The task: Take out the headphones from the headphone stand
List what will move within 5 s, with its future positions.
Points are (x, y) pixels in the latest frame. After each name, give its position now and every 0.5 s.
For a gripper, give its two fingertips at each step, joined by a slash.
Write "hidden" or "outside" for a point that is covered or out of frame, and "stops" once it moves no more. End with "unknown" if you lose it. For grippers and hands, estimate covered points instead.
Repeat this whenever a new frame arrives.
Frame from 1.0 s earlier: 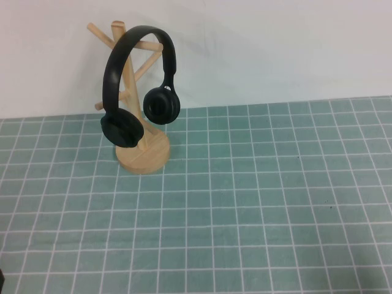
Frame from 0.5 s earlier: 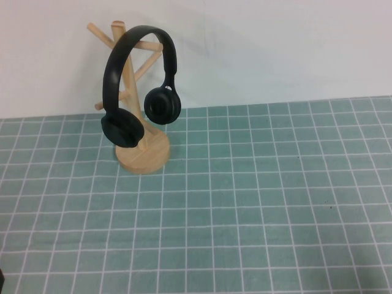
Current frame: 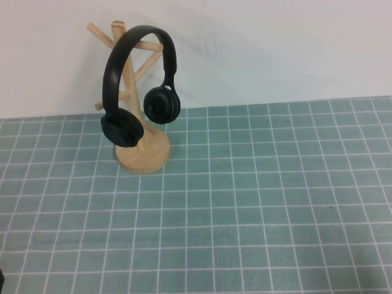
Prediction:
black headphones: (140, 86) (140, 86) (140, 86) (140, 86) (140, 86) (140, 86) (140, 86) (140, 86) (139, 86) (149, 87) (200, 134)
black robot gripper: outside outside outside outside outside (133, 126)/(160, 152) (127, 84)/(156, 98) (123, 55)/(148, 62) (123, 46)/(136, 52) (127, 44)/(137, 50) (156, 83)/(166, 89)

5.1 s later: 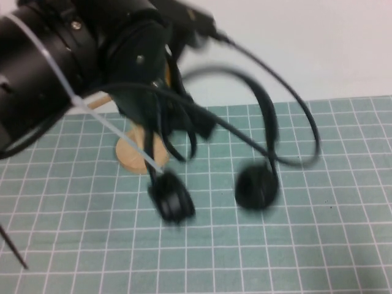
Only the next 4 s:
black headphones: (212, 145) (200, 219) (207, 229) (214, 240) stops
black robot gripper: (162, 93)/(173, 99) (167, 179)/(176, 183) (172, 195)/(181, 200) (178, 212)/(186, 217) (160, 211)/(182, 225) (115, 236)/(135, 267) (120, 233)/(129, 277) outside outside

